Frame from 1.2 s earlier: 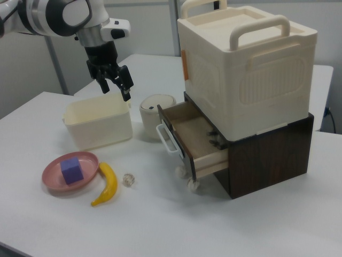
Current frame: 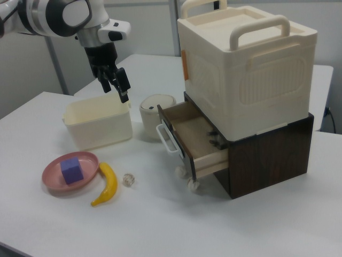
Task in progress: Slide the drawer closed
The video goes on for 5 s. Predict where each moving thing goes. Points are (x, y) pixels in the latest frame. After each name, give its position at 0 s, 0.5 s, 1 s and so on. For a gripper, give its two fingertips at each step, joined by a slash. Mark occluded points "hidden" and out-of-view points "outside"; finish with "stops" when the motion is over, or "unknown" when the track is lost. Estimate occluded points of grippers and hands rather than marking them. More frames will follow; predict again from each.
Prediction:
wooden drawer with white handle: (204, 136) (204, 136) (204, 136) (204, 136) (204, 136) (204, 136) (205, 136) (212, 134) (230, 129) (234, 128) (234, 128)
gripper: (126, 101)/(110, 93) (117, 110)/(101, 101) (116, 112)/(104, 106) (113, 111)/(107, 108) (109, 112)/(109, 112) (123, 128)/(123, 128) (137, 146)/(137, 146) (166, 153)/(166, 152) (195, 139)/(195, 139) (197, 139)/(197, 139) (161, 139)/(161, 139)

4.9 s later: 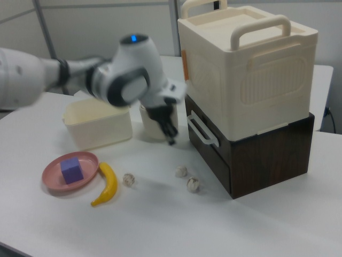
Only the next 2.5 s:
gripper: (173, 144)/(173, 144) (126, 121)/(126, 120) (117, 103)/(115, 102) (132, 100)/(105, 99) (130, 101)/(104, 97) (125, 101)/(106, 91)

